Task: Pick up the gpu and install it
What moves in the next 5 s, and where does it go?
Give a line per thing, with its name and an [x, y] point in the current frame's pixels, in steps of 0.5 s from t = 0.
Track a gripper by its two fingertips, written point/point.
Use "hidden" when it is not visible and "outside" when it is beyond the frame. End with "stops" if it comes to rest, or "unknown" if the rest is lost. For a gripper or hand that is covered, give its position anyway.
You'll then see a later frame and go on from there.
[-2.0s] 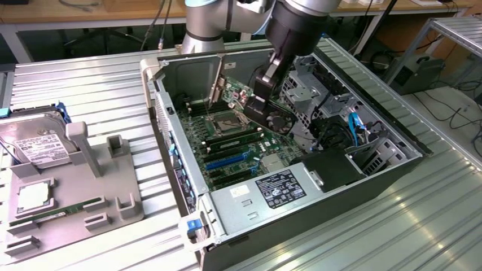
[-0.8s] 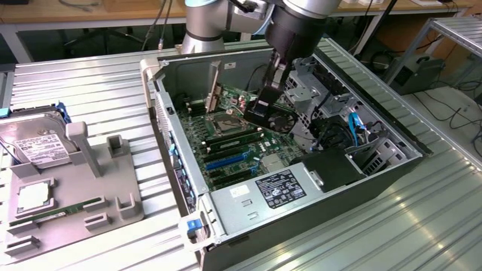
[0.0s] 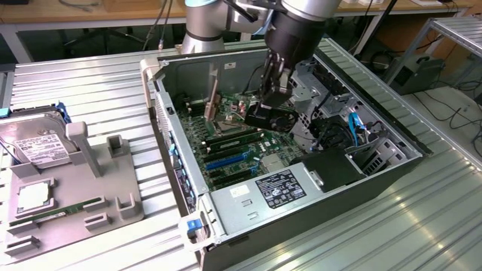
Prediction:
green graphics card with black cooler: [254, 114] [254, 116] [254, 117] [254, 120] [254, 120] [251, 122] [246, 125] [243, 127] [240, 130] [237, 132] [234, 135]
gripper: [260, 109]/[261, 115] [260, 111]/[262, 117] [260, 113]/[263, 119] [260, 114]/[263, 120] [259, 112]/[263, 118] [260, 113]/[263, 119] [251, 117]/[254, 124] [243, 122]/[246, 129] [241, 125]/[244, 131] [240, 127]/[243, 133] [237, 129]/[241, 136]

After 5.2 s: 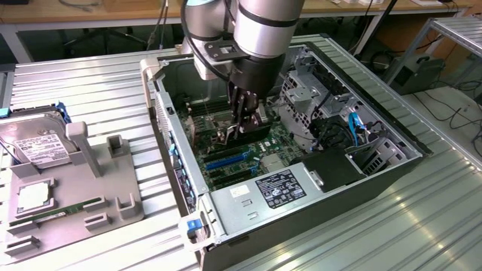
green graphics card with black cooler: [233, 135] [232, 137] [231, 139] [230, 141] [230, 143] [229, 145] [229, 146] [229, 148] [228, 151] stops
gripper: [236, 130]/[240, 137] [235, 132]/[238, 138] [234, 134]/[237, 140] [234, 136]/[237, 142] [234, 138]/[237, 144] [233, 140]/[237, 146] [232, 142]/[235, 148] [231, 143]/[234, 150] [229, 146]/[232, 152] stops

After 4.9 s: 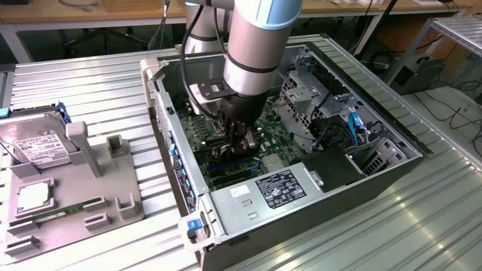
gripper: [229, 148]/[232, 154] [229, 149]/[232, 155] [229, 149]/[232, 155] [228, 149]/[231, 155] [228, 149]/[231, 155] [228, 147]/[232, 156] [228, 143]/[233, 153] [229, 141]/[233, 149] [230, 144]/[230, 144] stops

